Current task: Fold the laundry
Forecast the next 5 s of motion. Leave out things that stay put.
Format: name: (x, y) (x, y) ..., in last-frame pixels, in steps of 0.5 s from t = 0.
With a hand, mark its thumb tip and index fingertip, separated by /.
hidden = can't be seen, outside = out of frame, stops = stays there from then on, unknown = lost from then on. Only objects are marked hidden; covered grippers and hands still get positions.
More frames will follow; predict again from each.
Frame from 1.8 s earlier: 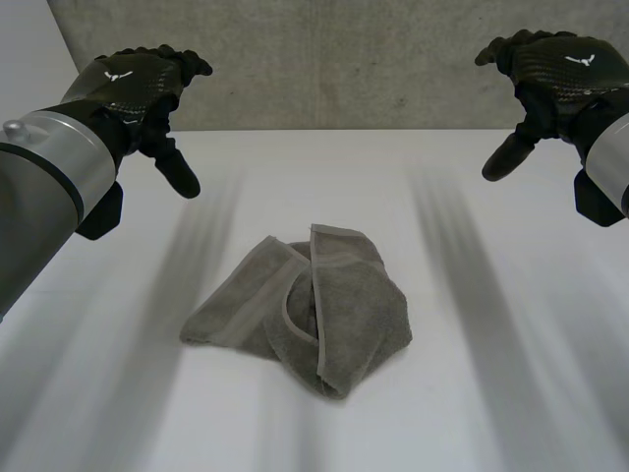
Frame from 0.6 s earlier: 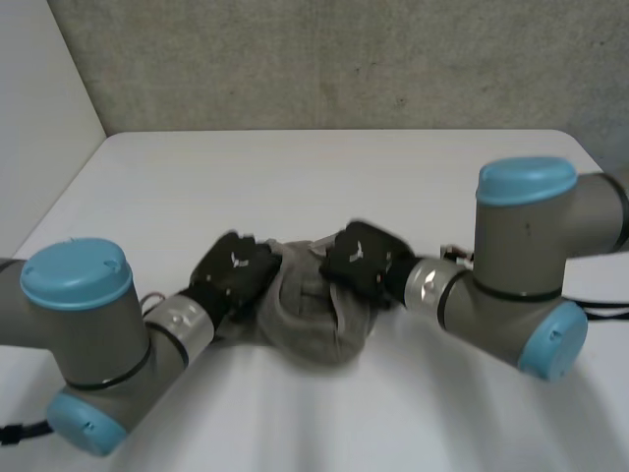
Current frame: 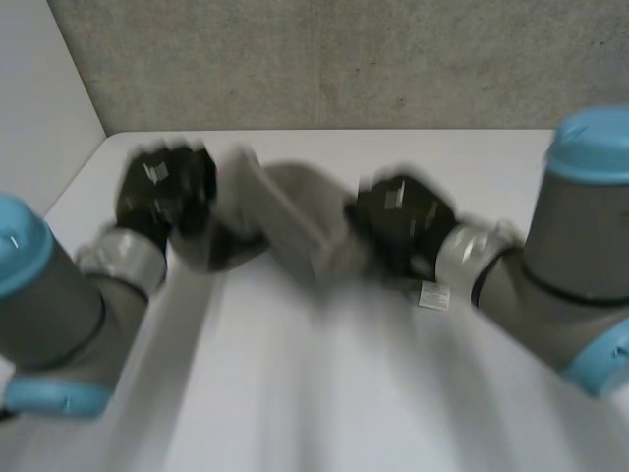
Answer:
gray towel: (295, 225) (334, 313) (332, 323) (329, 327) (327, 328) (324, 330) (323, 330) (323, 327) (323, 309) (322, 291) (321, 277)
left hand: (196, 226)/(212, 184) (187, 337)/(216, 240) (211, 313)/(247, 248) (209, 317)/(246, 261) (201, 328)/(238, 275) (192, 340)/(231, 289) (199, 344)/(231, 304) (204, 341)/(227, 312) (180, 314)/(198, 290) (156, 288)/(169, 268) (133, 264)/(141, 247)
right hand: (378, 258)/(350, 214) (427, 398)/(365, 353) (437, 424)/(377, 377) (441, 426)/(382, 378) (443, 421)/(385, 374) (446, 416)/(388, 370) (447, 417)/(389, 370) (447, 418)/(387, 369) (441, 415)/(376, 361) (436, 411)/(365, 353) (432, 383)/(363, 320)

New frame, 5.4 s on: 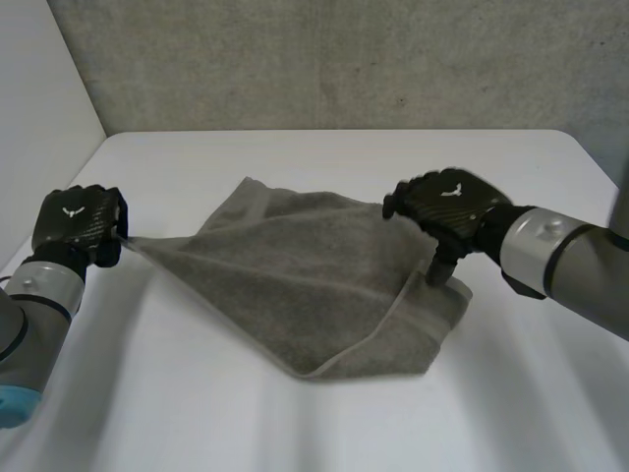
gray towel: (319, 277) (309, 276) (309, 255) (317, 221) (324, 187) (311, 142) (298, 97) (308, 239) (327, 274) (330, 277) (330, 270)
left hand: (116, 255)/(124, 238) (103, 251)/(111, 234) outside outside outside outside (82, 117)/(94, 96) (111, 287)/(120, 273) (79, 284)/(92, 270) (140, 232)/(150, 212) (153, 232)/(162, 176)
right hand: (433, 280)/(386, 214) (424, 303)/(381, 254) (465, 246)/(428, 209) (539, 134)/(510, 107) (613, 23)/(592, 5) (558, 78)/(535, 56) (503, 134)/(478, 108) (494, 304)/(468, 282) (583, 315)/(558, 297) (540, 257)/(521, 236) (538, 258)/(515, 206)

